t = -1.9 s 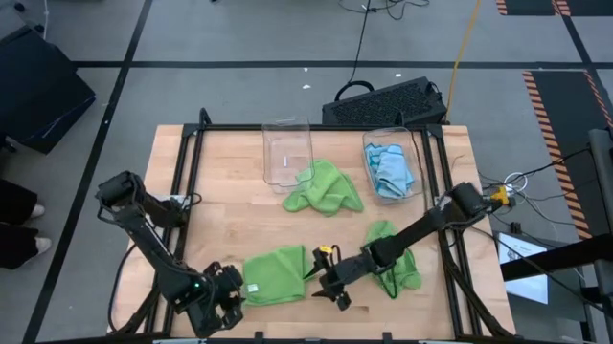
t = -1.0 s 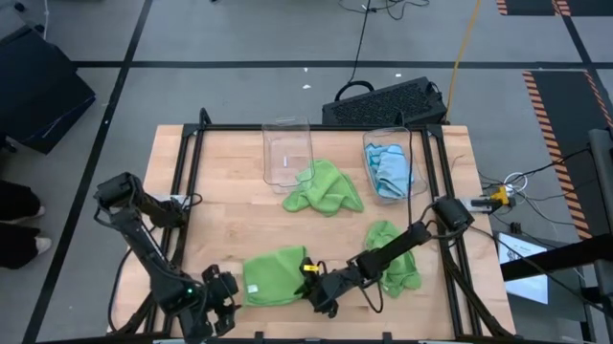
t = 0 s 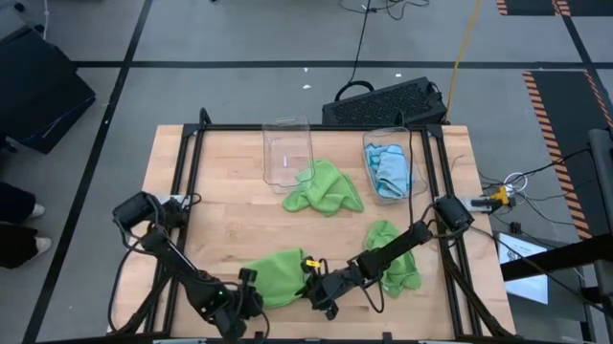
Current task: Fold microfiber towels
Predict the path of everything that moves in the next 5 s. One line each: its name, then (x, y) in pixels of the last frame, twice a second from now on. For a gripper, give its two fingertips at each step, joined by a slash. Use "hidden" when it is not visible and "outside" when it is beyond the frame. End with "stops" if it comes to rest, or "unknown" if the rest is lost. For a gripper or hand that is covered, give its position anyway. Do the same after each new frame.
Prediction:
green microfiber towel with white tag: (276, 277) (276, 273) (277, 273) (279, 273) (280, 268) (282, 265) (283, 268) (285, 271) stops
robot's left gripper: (259, 298)/(257, 306) (258, 296)/(258, 297) (257, 280)/(257, 282) (255, 283)/(255, 285) (257, 273)/(257, 274) (253, 243)/(254, 243) (259, 256)/(259, 257) (267, 269)/(267, 270) (269, 280)/(270, 281) (268, 281)/(269, 285) (264, 291)/(268, 305)
robot's right gripper: (296, 295)/(296, 295) (295, 284)/(295, 284) (289, 264)/(289, 263) (290, 265)/(290, 265) (289, 248)/(289, 248) (287, 224)/(287, 224) (297, 242)/(297, 242) (308, 255)/(308, 255) (311, 267)/(311, 267) (312, 276)/(310, 270) (311, 276)/(310, 266)

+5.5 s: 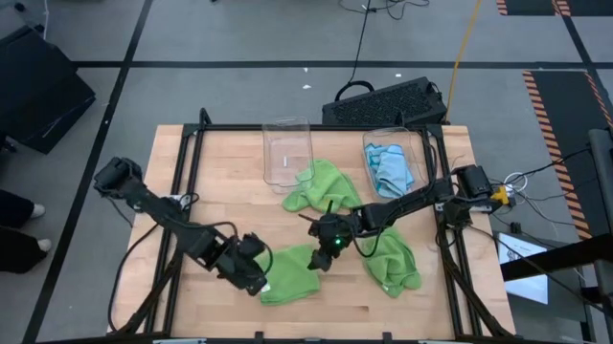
green microfiber towel with white tag: (286, 275) (286, 275) (287, 276) (289, 278) (290, 280) (291, 278) (290, 271) (280, 256) (284, 243) (286, 228) (276, 228)
robot's left gripper: (257, 265)/(263, 275) (255, 250)/(265, 259) (255, 246)/(265, 260) (255, 253)/(262, 266) (261, 272)/(267, 284) (266, 282)/(266, 284) (264, 261)/(264, 262) (258, 247)/(258, 247) (265, 234)/(265, 234) (277, 220)/(277, 220) (274, 210)/(274, 211)
robot's right gripper: (308, 268)/(312, 262) (325, 281)/(329, 277) (328, 283)/(331, 279) (318, 281)/(324, 279) (305, 272)/(312, 271) (305, 274)/(312, 273) (301, 258)/(307, 257) (303, 217)/(305, 210) (302, 218)/(303, 209) (300, 211)/(299, 196) (286, 222)/(282, 204)

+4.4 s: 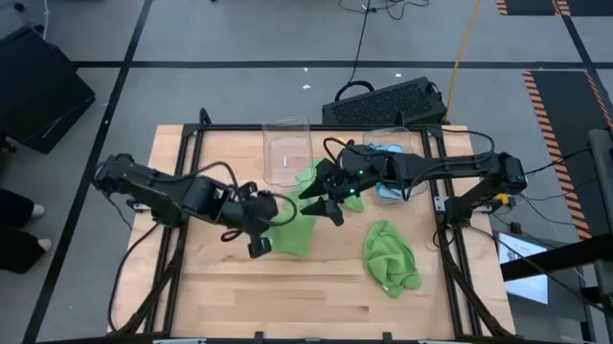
green microfiber towel with white tag: (288, 227) (278, 228) (267, 229) (271, 227) (273, 238) (284, 233) (309, 197) (338, 163) (347, 148) (345, 154) (343, 155)
robot's left gripper: (275, 222)/(275, 222) (274, 214)/(274, 214) (263, 219)/(263, 219) (263, 221)/(263, 222) (262, 227)/(263, 227) (259, 217)/(262, 221) (249, 190)/(261, 204) (265, 177)/(272, 188) (284, 154)/(295, 173) (300, 159)/(308, 177) (326, 172)/(324, 182)
robot's right gripper: (301, 212)/(300, 198) (292, 218)/(288, 199) (274, 212)/(267, 193) (268, 232)/(256, 216) (269, 231)/(266, 229) (280, 221)/(280, 221) (304, 182)/(304, 182) (341, 146)/(341, 146) (356, 122)/(356, 122) (352, 134)/(352, 134) (353, 132)/(353, 132)

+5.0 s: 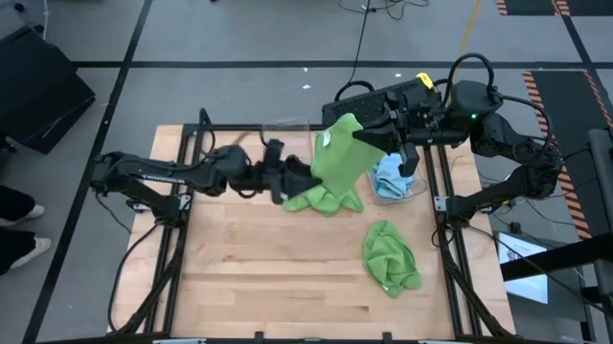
green microfiber towel with white tag: (343, 155) (342, 145) (340, 140) (326, 140) (325, 142) (320, 147) (311, 143) (312, 147) (307, 151) (297, 168) (287, 193)
robot's left gripper: (326, 172)/(324, 182) (314, 138)/(305, 147) (277, 124)/(275, 133) (289, 135)/(283, 144) (307, 146)/(293, 151) (310, 144)/(290, 148) (301, 125)/(278, 134) (311, 137)/(306, 141) (299, 130)/(299, 131) (295, 154)/(295, 154) (294, 182)/(293, 182)
robot's right gripper: (353, 132)/(353, 132) (359, 118)/(359, 118) (354, 114)/(354, 114) (338, 114)/(338, 114) (342, 116)/(342, 116) (330, 118)/(330, 117) (320, 127)/(320, 127) (320, 128)/(320, 128) (332, 131)/(331, 129) (325, 152)/(328, 145) (302, 177)/(301, 158)

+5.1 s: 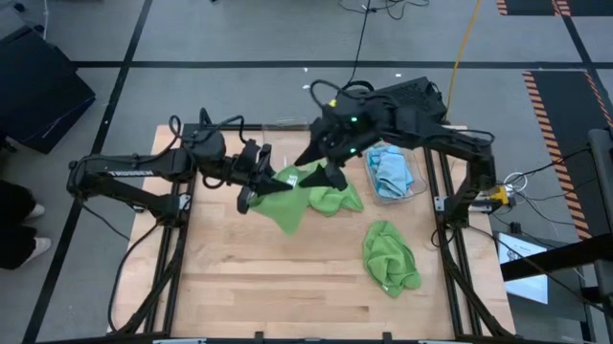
green microfiber towel with white tag: (285, 198) (272, 193) (258, 187) (253, 189) (251, 185) (247, 190) (243, 195) (240, 203) (240, 224) (239, 246) (268, 246)
robot's left gripper: (293, 186)/(293, 186) (288, 200)/(288, 200) (259, 173)/(259, 174) (255, 171)/(254, 172) (254, 173)/(254, 173) (254, 182)/(253, 182) (256, 188)/(255, 188) (236, 180)/(236, 180) (229, 181)/(229, 181) (254, 239)/(253, 240) (274, 249)/(274, 249)
robot's right gripper: (300, 185)/(297, 166) (305, 193)/(298, 176) (328, 195)/(323, 180) (299, 193)/(292, 199) (273, 184)/(263, 188) (273, 178)/(263, 181) (283, 178)/(267, 177) (276, 184)/(269, 184) (272, 187)/(272, 186) (285, 189)/(286, 190) (299, 192)/(300, 191)

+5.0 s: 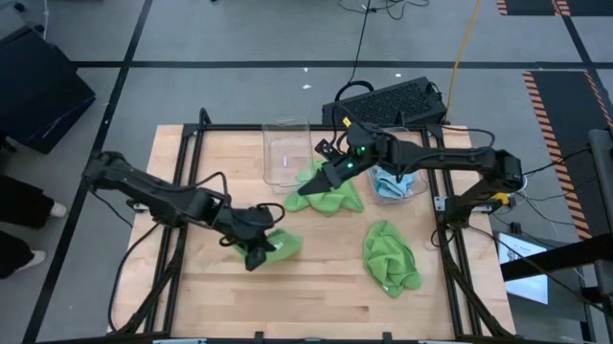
green microfiber towel with white tag: (268, 246) (278, 273) (283, 280) (286, 281) (288, 274) (289, 269) stops
robot's left gripper: (274, 249)/(274, 249) (283, 276)/(283, 276) (293, 288)/(293, 288) (299, 276)/(299, 276) (301, 251)/(303, 266) (284, 240)/(287, 254) (278, 250)/(278, 252) (273, 248)/(274, 248) (286, 257)/(286, 257) (284, 258)/(284, 258) (283, 252)/(283, 253)
robot's right gripper: (299, 192)/(300, 191) (301, 196)/(302, 195) (304, 201)/(306, 199) (305, 204)/(309, 201) (308, 206)/(313, 204) (321, 223)/(329, 216) (317, 247)/(327, 240) (319, 254)/(329, 253) (301, 252)/(307, 251) (295, 255)/(297, 255) (308, 240)/(308, 240)

